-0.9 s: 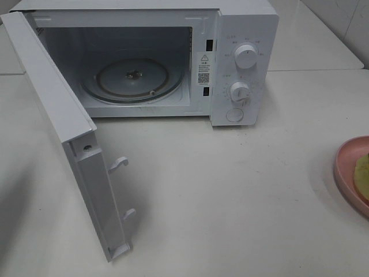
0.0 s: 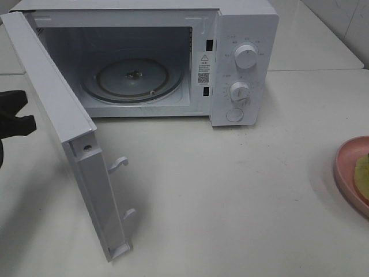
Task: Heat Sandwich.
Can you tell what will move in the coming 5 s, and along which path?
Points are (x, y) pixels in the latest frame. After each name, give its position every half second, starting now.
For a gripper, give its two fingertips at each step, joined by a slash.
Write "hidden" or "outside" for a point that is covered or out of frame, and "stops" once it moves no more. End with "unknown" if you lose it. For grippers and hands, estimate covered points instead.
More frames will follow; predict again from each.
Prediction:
white microwave door: (62, 127) (93, 107) (118, 84) (121, 77) (121, 76) (121, 74) stops
black robot gripper: (35, 123)/(26, 97) (71, 122)/(63, 96) (111, 107)/(101, 83) (150, 92)/(137, 70) (181, 81)/(166, 61) (199, 79)/(184, 59) (213, 80)/(196, 60) (210, 79)/(193, 60) (189, 81)/(176, 64) (171, 106)/(172, 91) (147, 143)/(157, 129)

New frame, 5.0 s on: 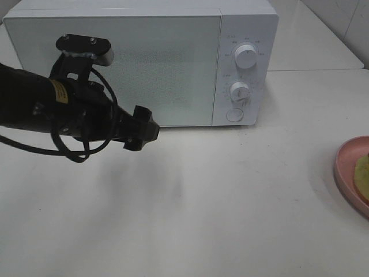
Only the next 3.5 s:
black robot gripper: (147, 143)/(157, 129) (82, 152)/(88, 141) (3, 160)/(9, 148) outside outside outside outside outside

